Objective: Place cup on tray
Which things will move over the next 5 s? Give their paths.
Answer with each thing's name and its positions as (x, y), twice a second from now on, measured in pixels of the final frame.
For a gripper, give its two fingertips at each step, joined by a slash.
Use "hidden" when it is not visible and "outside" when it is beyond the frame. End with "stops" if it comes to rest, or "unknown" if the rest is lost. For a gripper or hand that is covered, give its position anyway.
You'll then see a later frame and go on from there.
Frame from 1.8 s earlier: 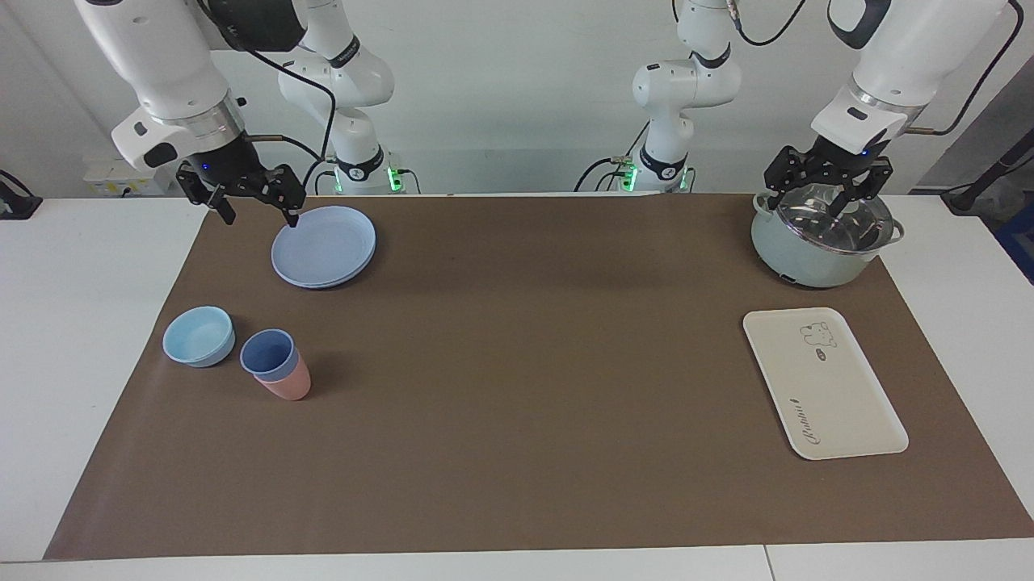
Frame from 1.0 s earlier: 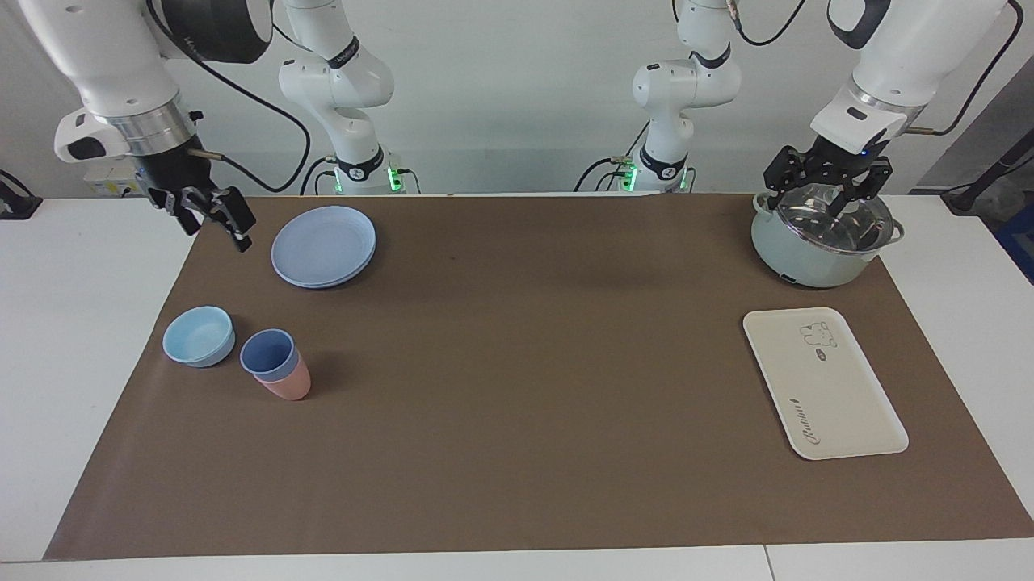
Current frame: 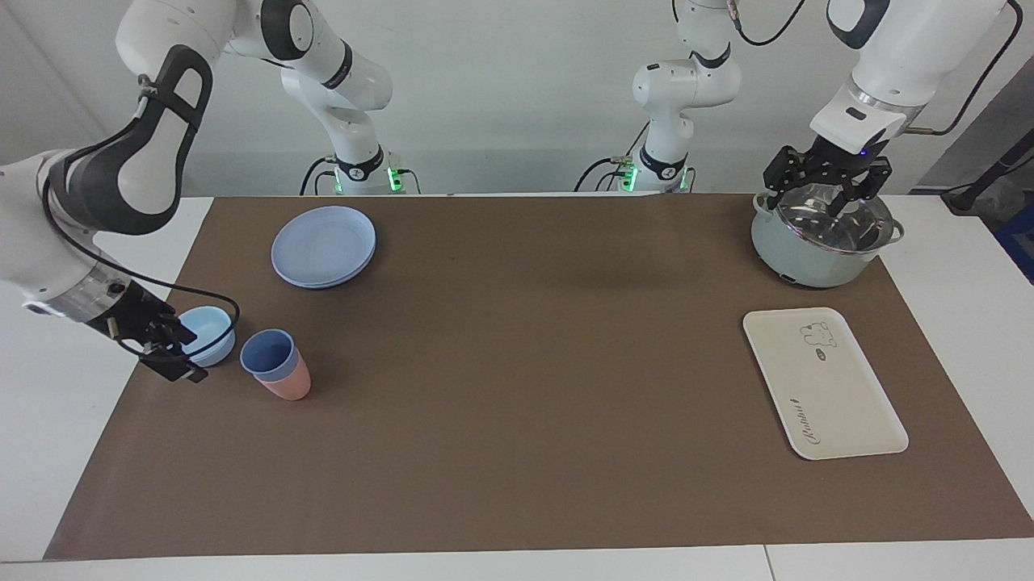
blue cup: (275, 361) (275, 361) (275, 361) (275, 361) (276, 360) (280, 358) (290, 349) (323, 332) (377, 319) (431, 299) (471, 278)
pink cup: (283, 373) (283, 373) (283, 373) (283, 373) (284, 373) (286, 371) (295, 364) (328, 350) (379, 337) (429, 317) (467, 298)
robot's left gripper: (774, 205)/(832, 211) (774, 205)/(832, 211) (774, 205)/(832, 211) (774, 205)/(832, 211) (774, 205)/(832, 211) (774, 205)/(832, 211) (774, 205)/(832, 211) (774, 205)/(832, 211) (774, 208)/(831, 212) (711, 243)/(760, 235) (641, 249)/(685, 243)
robot's right gripper: (193, 342)/(203, 377) (228, 371)/(224, 409) (264, 361)/(261, 401) (271, 357)/(267, 398) (285, 358)/(279, 399) (295, 356)/(288, 397) (306, 346)/(303, 381) (330, 329)/(330, 363) (382, 318)/(388, 351) (438, 298)/(441, 333) (471, 281)/(474, 317)

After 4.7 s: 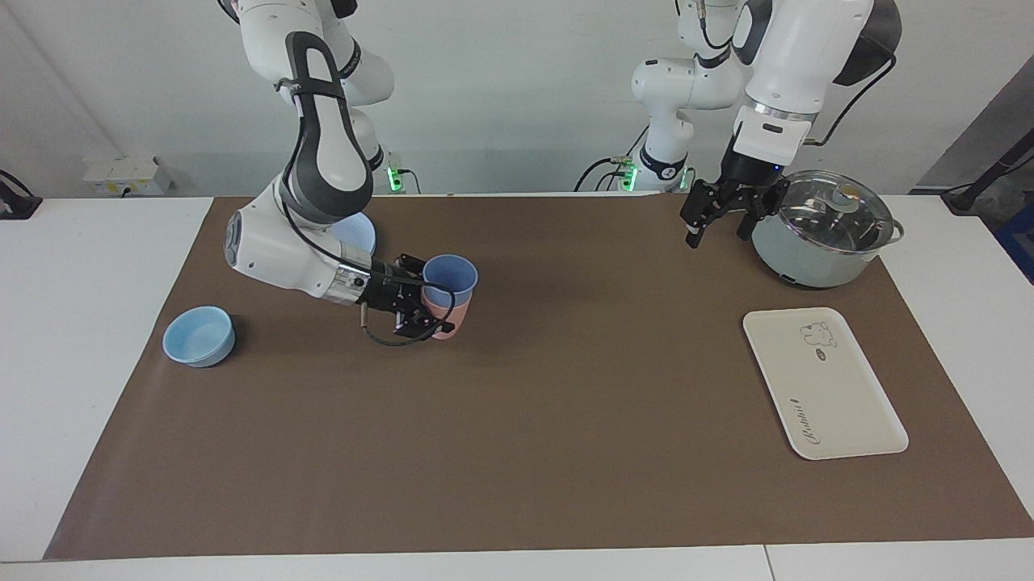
blue cup: (448, 289) (482, 273) (492, 265) (493, 266) (492, 266) (492, 263) (537, 254) (677, 267) (791, 290) (832, 313) (825, 335)
pink cup: (444, 308) (477, 294) (486, 288) (486, 287) (485, 288) (482, 292) (446, 298) (389, 318) (349, 346) (326, 363) (310, 370)
robot's left gripper: (694, 244)/(742, 237) (616, 251)/(658, 246) (542, 247)/(585, 245) (504, 260)/(547, 258) (495, 266)/(526, 264) (511, 263)/(514, 262) (543, 247)/(546, 247) (690, 256)/(692, 255) (845, 279)/(847, 278) (862, 319)/(864, 319) (849, 344)/(853, 343)
robot's right gripper: (449, 292)/(452, 327) (479, 276)/(483, 312) (490, 269)/(495, 304) (490, 269)/(495, 304) (488, 270)/(493, 306) (486, 273)/(489, 309) (459, 283)/(460, 319) (402, 301)/(395, 340) (353, 335)/(344, 372) (346, 350)/(335, 387) (331, 359)/(315, 395)

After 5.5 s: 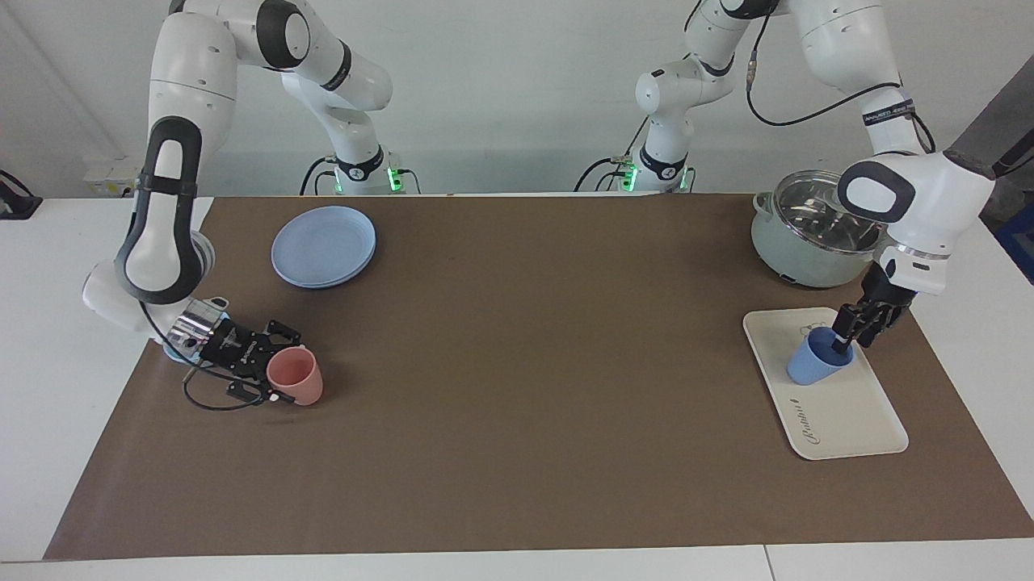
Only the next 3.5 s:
robot's left gripper: (842, 350)/(865, 344) (839, 317)/(888, 316) (793, 246)/(849, 252) (784, 208)/(842, 216) (782, 210)/(837, 211) stops
robot's right gripper: (315, 364)/(296, 400) (294, 362)/(271, 403) (248, 341)/(245, 374) (247, 315)/(264, 340) (262, 279)/(301, 298) (236, 223)/(290, 233) (227, 202)/(285, 210) (231, 200)/(290, 207)

